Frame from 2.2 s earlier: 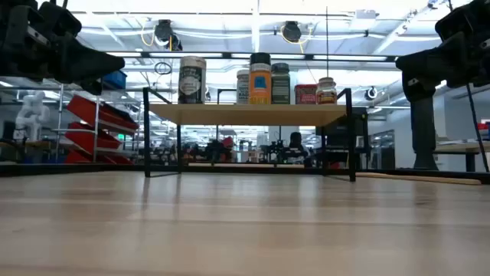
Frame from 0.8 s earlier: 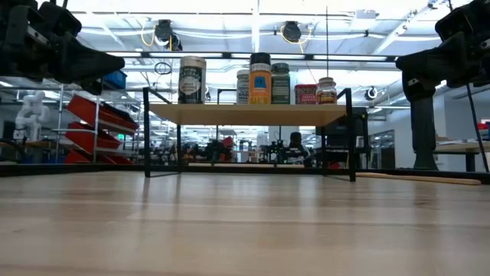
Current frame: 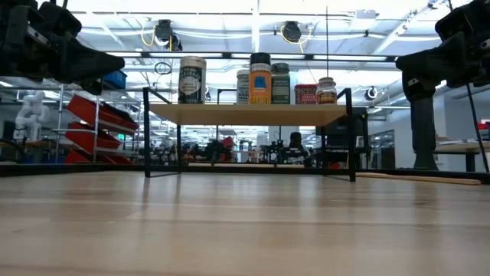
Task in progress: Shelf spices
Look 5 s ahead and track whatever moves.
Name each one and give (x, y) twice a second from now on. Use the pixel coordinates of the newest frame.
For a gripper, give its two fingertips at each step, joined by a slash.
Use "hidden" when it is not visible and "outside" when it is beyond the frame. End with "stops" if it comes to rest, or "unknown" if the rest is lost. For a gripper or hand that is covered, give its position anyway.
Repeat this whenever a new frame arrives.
robot's left gripper: (124, 65)/(124, 65) (124, 65)/(124, 65) (124, 65)/(124, 65) (124, 65)/(124, 65) (124, 65)/(124, 65) (124, 65)/(124, 65) (124, 65)/(124, 65) (124, 65)/(124, 65) (124, 65)/(124, 65) (124, 65)/(124, 65) (126, 54)/(125, 54)
robot's right gripper: (396, 65)/(396, 65) (396, 65)/(396, 65) (396, 65)/(396, 65) (396, 65)/(396, 65) (396, 65)/(396, 65) (396, 65)/(396, 65) (394, 53)/(394, 53) outside outside outside outside

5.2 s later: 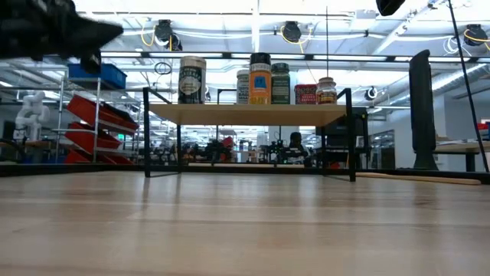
robot's left gripper: (124, 29)/(124, 29) (135, 1)/(135, 1) outside outside outside outside outside stops
robot's right gripper: outside outside outside outside (311, 8)/(311, 8) (299, 32)/(300, 34) (317, 43)/(317, 49) (321, 54)/(320, 61) (320, 70)/(319, 76) (324, 82)/(324, 87) (325, 82)/(325, 88)

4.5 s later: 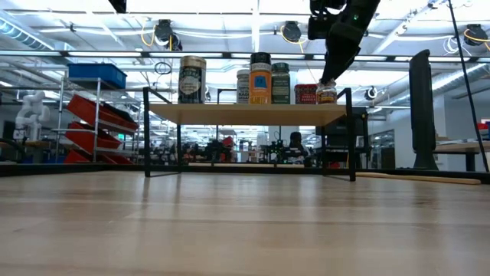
saffron jar with cork lid: (326, 92) (326, 92) (326, 92) (326, 92) (332, 87) (359, 63) (386, 53) (412, 99) (438, 144) (372, 135) (373, 154)
robot's right gripper: (324, 82)/(324, 87) (325, 82)/(325, 88) (324, 96)/(324, 100) (325, 88)/(325, 92) (325, 86)/(326, 91) (330, 63)/(329, 72) (392, 26)/(384, 42) (422, 85)/(412, 94) (440, 147)/(435, 147) (363, 122)/(365, 128) (366, 151)/(367, 154)

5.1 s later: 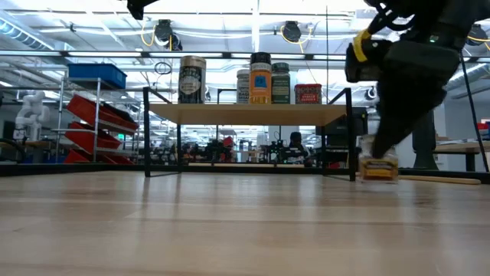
saffron jar with cork lid: (378, 159) (417, 165) (435, 164) (437, 162) (436, 168) stops
robot's left gripper: outside outside outside outside outside outside outside (180, 9)/(184, 6) (190, 43)/(192, 36) (199, 68)/(201, 64) (197, 76)/(197, 73)
robot's right gripper: (376, 155)/(376, 158) (420, 166)/(417, 168) (437, 160)/(433, 162) (434, 159)/(430, 160) (430, 157)/(425, 159) (427, 121)/(420, 132) (400, 91)/(391, 109) (365, 25)/(352, 61) (362, 44)/(348, 77) stops

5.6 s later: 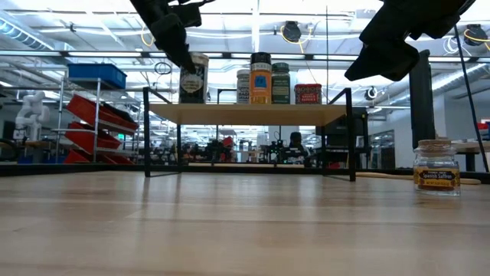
furikake jar with black label: (194, 79) (193, 53) (186, 36) (153, 54) (125, 108) (112, 136) (104, 137) (97, 139) stops
robot's left gripper: (195, 77)/(194, 73) (191, 57)/(191, 50) (196, 28)/(191, 9) (156, 56)/(146, 41) (136, 104)/(125, 95) (122, 125)/(110, 119) (116, 124)/(95, 115) (123, 107)/(101, 89) (160, 41)/(148, 19) (190, 7)/outside (182, 15)/(182, 9)
robot's right gripper: (363, 45)/(348, 77) (363, 44)/(348, 76) (364, 1)/(349, 43) outside/(349, 40) outside/(349, 40) outside/(348, 40) outside/(349, 40) outside/(349, 40) (332, 10)/(326, 42) outside/(282, 9) (259, 28)/(266, 38)

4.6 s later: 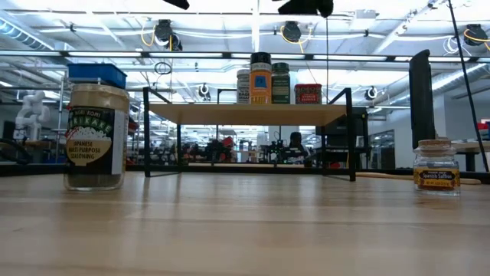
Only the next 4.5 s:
orange spice bottle: (260, 80) (260, 80) (260, 80) (260, 80) (260, 79) (258, 76) (260, 57) (272, 17) (322, 15) (325, 89)
robot's left gripper: (190, 8)/outside (180, 16)/(182, 12) (186, 36)/(190, 35) (194, 34)/(196, 29) (194, 33)/(196, 29) (193, 34)/(196, 29) (194, 33)/(196, 29) (194, 32)/(197, 27) (193, 26)/(195, 20) (200, 15)/(204, 3)
robot's right gripper: outside/(279, 11) (255, 34)/(261, 42) (251, 52)/(259, 57) (252, 59)/(261, 64) (252, 67)/(259, 70) (252, 65)/(257, 68) (246, 54)/(252, 61) outside/(268, 12) outside/(308, 16) (306, 70)/(308, 84)

